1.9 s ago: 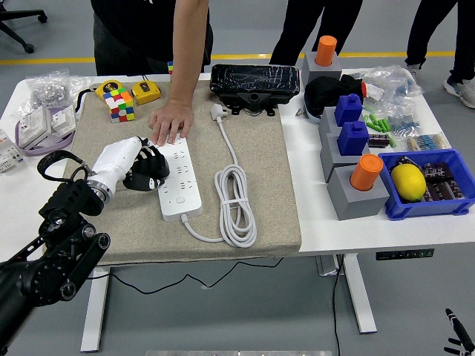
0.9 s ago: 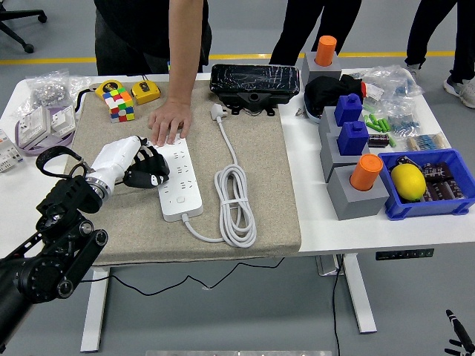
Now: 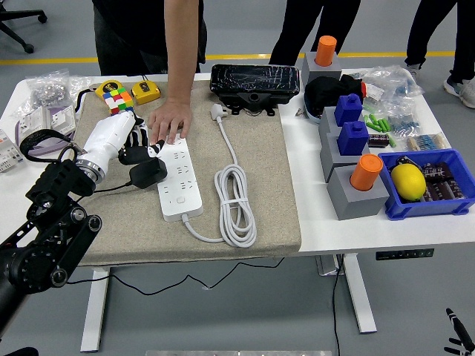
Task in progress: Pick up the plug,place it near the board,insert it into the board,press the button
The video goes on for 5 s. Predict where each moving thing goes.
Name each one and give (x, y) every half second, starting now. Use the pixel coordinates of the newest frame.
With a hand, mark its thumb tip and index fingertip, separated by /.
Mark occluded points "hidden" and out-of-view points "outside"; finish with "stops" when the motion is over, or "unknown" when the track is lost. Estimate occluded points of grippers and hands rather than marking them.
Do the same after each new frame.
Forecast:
black power adapter plug: (148, 173) (148, 173) (148, 173) (148, 173) (148, 173) (148, 173) (148, 173) (148, 171) (147, 168) (127, 155) (99, 166)
left robot hand: (163, 142)/(145, 144) (176, 151)/(157, 127) (181, 166)/(162, 127) (172, 182)/(159, 145) (166, 185)/(155, 152) (164, 184)/(155, 160) (162, 182)/(156, 162) (162, 181)/(155, 161) (160, 179)/(154, 158) (144, 165)/(135, 143) (118, 174)/(107, 154)
human hand: (150, 127)/(153, 145) (150, 127)/(153, 145) (150, 127)/(154, 145) (150, 127)/(154, 145) (150, 127)/(154, 145) (150, 127)/(153, 145) (150, 127)/(153, 145) (150, 127)/(153, 145) (150, 127)/(154, 145) (150, 127)/(154, 145) (139, 99)/(155, 113)

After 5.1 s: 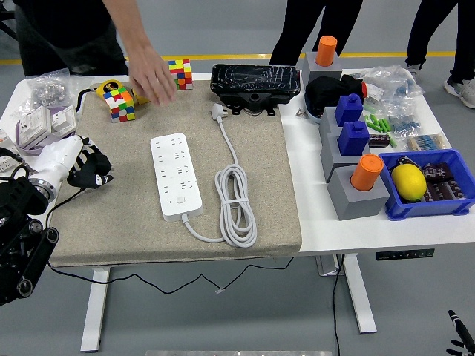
black power adapter plug: (94, 170) (97, 178) stops
left robot hand: (113, 177)/(102, 157) (114, 185)/(105, 164) (118, 176)/(107, 149) (105, 122)/(94, 102) (76, 118)/(73, 118) (89, 138)/(74, 132) (94, 151)/(82, 140) (101, 155)/(87, 140) (90, 139)/(79, 134) (87, 136)/(75, 137) (90, 148)/(77, 142)
right robot hand: (450, 311)/(451, 342) (449, 311)/(451, 342) (449, 311)/(450, 341) (446, 312)/(447, 343) (442, 320)/(444, 351) stops

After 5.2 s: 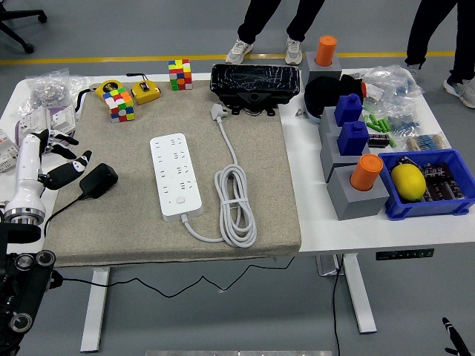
black power adapter plug: (99, 181) (99, 181) (99, 181) (99, 181) (99, 181) (99, 181) (99, 181) (99, 181) (105, 181) (117, 181) (117, 181)
left robot hand: (90, 152)/(78, 143) (120, 156)/(101, 131) (101, 125)/(86, 102) (85, 118)/(73, 108) (84, 110)/(71, 110) (56, 96)/(47, 93) (41, 94)/(36, 95) (43, 97)/(35, 98) (35, 95)/(40, 89) (21, 93)/(48, 75) (21, 84)/(45, 74)
human hand: outside outside outside outside outside outside outside (143, 130)/(151, 142) (132, 144)/(140, 161) (117, 165)/(122, 194) (28, 43)/(33, 51)

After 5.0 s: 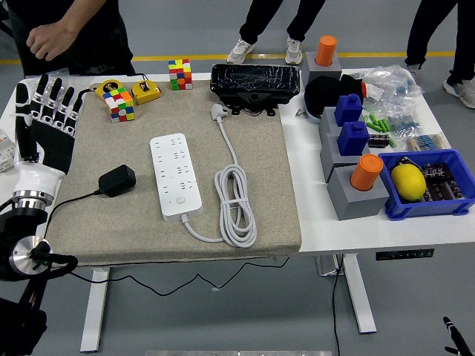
left robot hand: (21, 84)/(45, 74) (77, 86)/(63, 71) (126, 142)/(95, 101) (122, 178)/(94, 126) (133, 182)/(112, 141) (128, 197)/(117, 149) (126, 195)/(120, 155) (127, 194)/(121, 161) (127, 194)/(123, 163) (123, 190)/(121, 164) (123, 190)/(122, 166)
human hand: (28, 43)/(33, 51) (36, 59)/(28, 72) outside outside outside outside outside outside (151, 130)/(155, 145) stops

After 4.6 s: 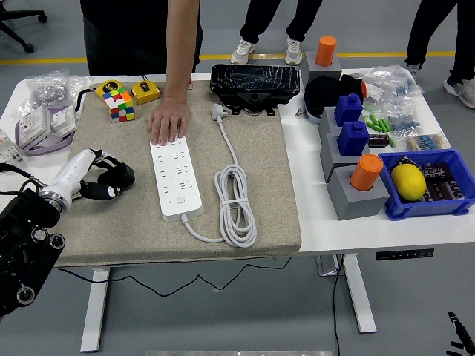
black power adapter plug: (116, 179) (116, 179) (117, 174) (122, 160) (138, 145) (153, 150) (155, 161) (153, 167) (151, 167) (151, 168) (149, 171)
left robot hand: (122, 189)/(121, 165) (123, 189)/(122, 166) (124, 183)/(121, 160) (131, 170)/(126, 145) (147, 156)/(143, 129) (161, 162)/(159, 135) (163, 173)/(162, 147) (160, 178)/(160, 153) (158, 177)/(159, 153) (157, 178)/(158, 154) (154, 180)/(157, 157)

